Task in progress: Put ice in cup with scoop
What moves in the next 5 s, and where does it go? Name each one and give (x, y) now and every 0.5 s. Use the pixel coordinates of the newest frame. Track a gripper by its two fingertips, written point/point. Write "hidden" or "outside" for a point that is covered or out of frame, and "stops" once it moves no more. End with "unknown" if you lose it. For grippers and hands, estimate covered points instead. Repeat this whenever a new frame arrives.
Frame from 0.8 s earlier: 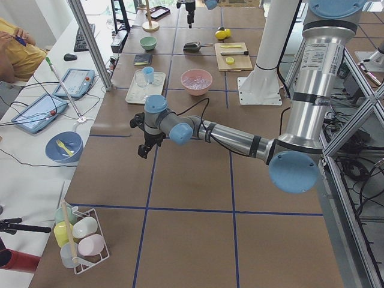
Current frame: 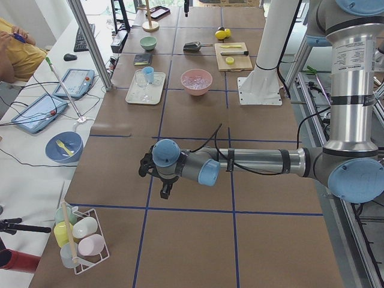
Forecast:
robot's left gripper: (167, 193)/(174, 174) (161, 205)/(167, 185) (163, 205)/(167, 184) (164, 201)/(168, 180) (164, 199)/(168, 178) (163, 199)/(167, 178) (165, 198)/(168, 177) (166, 200)/(171, 179) (165, 199)/(171, 178) stops

